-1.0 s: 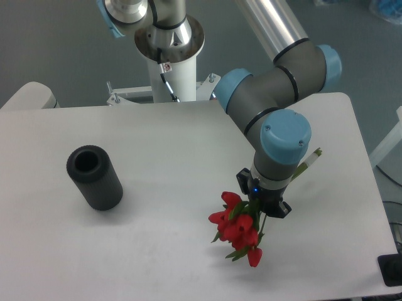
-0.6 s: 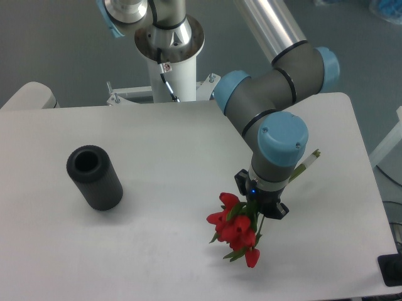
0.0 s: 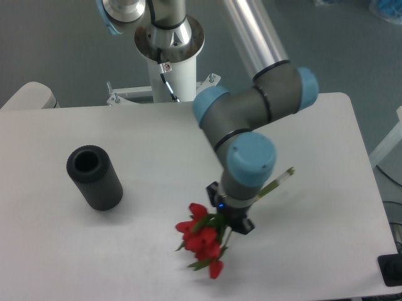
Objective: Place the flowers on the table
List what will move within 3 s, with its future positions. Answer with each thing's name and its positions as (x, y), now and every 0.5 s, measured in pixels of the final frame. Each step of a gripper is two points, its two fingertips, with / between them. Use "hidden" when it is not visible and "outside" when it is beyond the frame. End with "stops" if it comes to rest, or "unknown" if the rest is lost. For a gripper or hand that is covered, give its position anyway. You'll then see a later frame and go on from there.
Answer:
bouquet of red tulips: (220, 228) (177, 230) (162, 227) (156, 226) stops
gripper: (230, 221)/(228, 219) (179, 227)/(177, 224) (174, 230)/(166, 215) (180, 240)/(163, 209) (212, 227)/(191, 197) (257, 224)/(233, 195) (284, 230)/(261, 200)

